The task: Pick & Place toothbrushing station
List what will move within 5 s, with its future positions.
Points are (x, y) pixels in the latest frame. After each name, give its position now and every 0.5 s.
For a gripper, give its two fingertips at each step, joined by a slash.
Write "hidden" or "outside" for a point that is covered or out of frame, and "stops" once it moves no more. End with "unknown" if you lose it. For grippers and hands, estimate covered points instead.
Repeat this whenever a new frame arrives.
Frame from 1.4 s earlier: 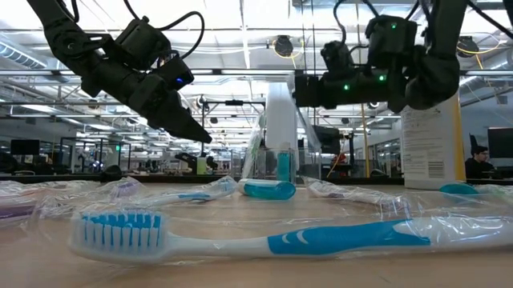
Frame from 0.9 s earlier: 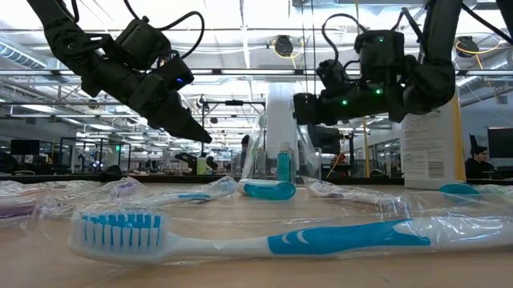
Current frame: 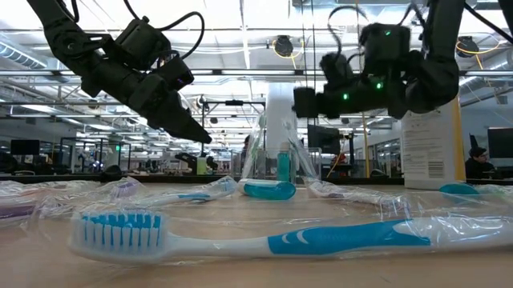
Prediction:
wrapped blue and white toothbrush: (10, 190) (10, 190) (10, 190) (10, 190) (10, 190) (9, 190) (8, 190) (7, 188) (41, 180) (124, 138) (224, 76)
robot's left gripper: (211, 140)/(206, 135) (208, 143)/(206, 131) (187, 142)/(178, 125) (44, 155)/(40, 147) outside outside outside outside (34, 196)/(35, 196) (138, 138)/(139, 137) (230, 58)/(230, 58)
robot's right gripper: (293, 105)/(303, 104) (282, 54)/(289, 57) (284, 55)/(289, 60) (283, 57)/(290, 64) (283, 59)/(290, 64) (284, 65)/(292, 69) (284, 66)/(292, 71) (284, 67)/(292, 72) (284, 67)/(292, 72) (284, 67)/(292, 72) (285, 74)/(293, 80)

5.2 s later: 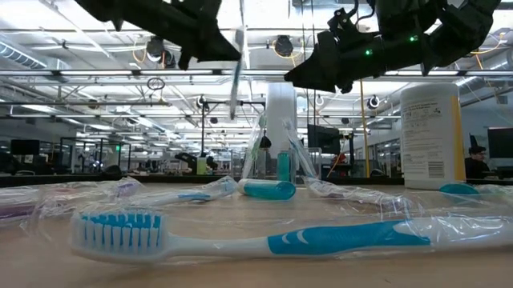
wrapped blue and white toothbrush: (236, 74) (245, 109) (251, 136) (251, 146) stops
small teal mouthwash bottle: (267, 189) (267, 189) (267, 189) (267, 189) (267, 189) (267, 189) (267, 189) (279, 188) (283, 188) stops
robot's left gripper: (240, 56)/(240, 56) (249, 91)/(249, 91) (252, 122)/(252, 122) (249, 127)/(251, 127) (233, 132)/(240, 133) (239, 150)/(232, 150) (258, 158)/(248, 161) (251, 190)/(241, 195) (255, 184)/(247, 186) (265, 177)/(256, 179) (265, 184)/(259, 188)

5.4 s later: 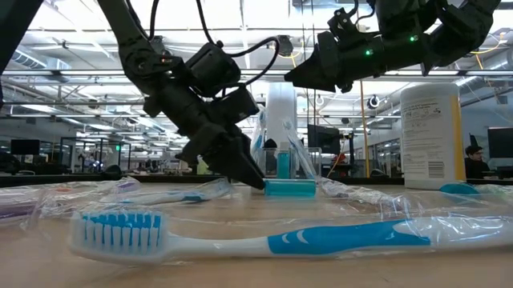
small teal mouthwash bottle: (283, 188) (281, 185) (256, 142) (246, 120) (259, 96) (268, 86) (273, 83) (275, 83) (273, 79) (268, 39) (267, 17)
robot's left gripper: (264, 183)/(261, 185) (261, 179)/(259, 181) (239, 133)/(236, 139) (232, 104)/(226, 114) (243, 82)/(235, 94) (255, 67)/(249, 79) (258, 63)/(252, 75) (264, 58)/(254, 76) (244, 42)/(241, 57) (225, 29)/(218, 25) (264, 41)/(263, 34)
robot's right gripper: (285, 79)/(294, 84) (285, 79)/(294, 84) (282, 70)/(289, 79) (265, 71)/(271, 83) (259, 74)/(262, 89) (259, 72)/(261, 89) (260, 79)/(262, 89) (261, 79)/(262, 86) (261, 78)/(261, 84) (254, 21)/(254, 28) (255, 11)/(254, 19)

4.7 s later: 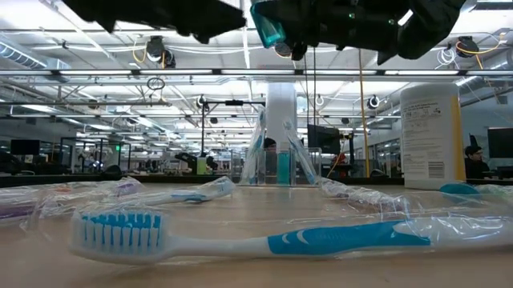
small teal mouthwash bottle: (266, 19) (267, 16) (268, 15) (268, 15) (268, 15) (267, 20) (267, 36) (264, 59) (262, 69) (262, 71) (260, 76)
robot's left gripper: (245, 21)/(241, 15) (270, 40)/(269, 33) (271, 28)/(270, 20) (271, 30)/(271, 22) (271, 31)/(271, 23) (271, 32)/(271, 29) (269, 55)/(269, 52) (262, 84)/(262, 82) (262, 83)/(263, 81) (261, 84)/(262, 83) (259, 89)/(260, 89)
robot's right gripper: (255, 10)/(254, 18) (255, 9)/(254, 17) (255, 7)/(255, 15) (255, 8)/(255, 16) (255, 9)/(255, 17) (254, 12)/(254, 20) (253, 29)/(255, 40) (252, 34)/(255, 46) (253, 48)/(257, 57) (253, 54)/(255, 58) (253, 56)/(255, 60)

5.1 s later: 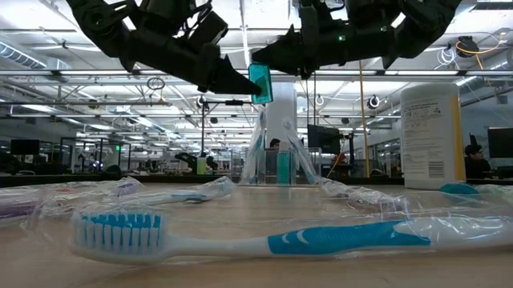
small teal mouthwash bottle: (260, 78) (269, 99) (278, 102) (269, 119) (271, 131) (273, 143) (274, 156) (275, 163) stops
robot's left gripper: (258, 91)/(259, 91) (247, 108)/(250, 112) (238, 123)/(241, 127) (239, 123)/(241, 126) (241, 123)/(243, 124) (241, 122)/(244, 123) (241, 122)/(244, 123) (241, 122)/(244, 123) (241, 122)/(244, 123) (239, 127)/(241, 124) (224, 133)/(224, 127)
robot's right gripper: (254, 60)/(256, 63) (261, 83)/(265, 85) (272, 87)/(277, 90) (264, 112)/(270, 114) (269, 120)/(275, 121) (267, 130)/(273, 131) (269, 139)/(275, 140) (267, 140)/(277, 141) (265, 128)/(274, 129) (263, 91)/(272, 93) (265, 51)/(270, 61)

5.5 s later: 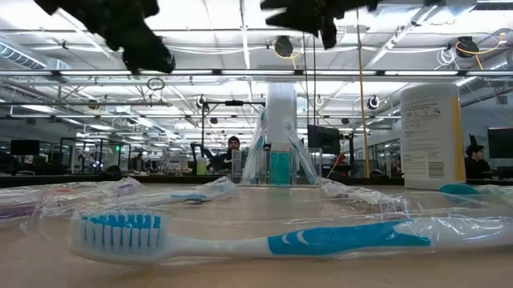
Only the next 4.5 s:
wrapped purple and white toothbrush: (362, 195) (362, 195) (362, 195) (359, 196) (353, 197) (345, 181) (329, 142) (301, 75) (304, 107) (306, 139)
robot's left gripper: (172, 72)/(168, 58) (158, 68)/(152, 55) (158, 69)/(153, 56) (158, 69)/(153, 56) (159, 68)/(154, 55) (159, 68)/(154, 55) (159, 68)/(153, 56) (160, 68)/(153, 56) (159, 69)/(152, 58) (156, 72)/(149, 61)
robot's right gripper: (261, 7)/(266, 20) (277, 84)/(285, 94) (335, 161)/(349, 167) (328, 169)/(345, 182) (313, 196)/(327, 206) (315, 199)/(320, 202) (281, 110)/(281, 110) (283, 41)/(283, 41) (282, 98)/(282, 98) (297, 105)/(297, 105)

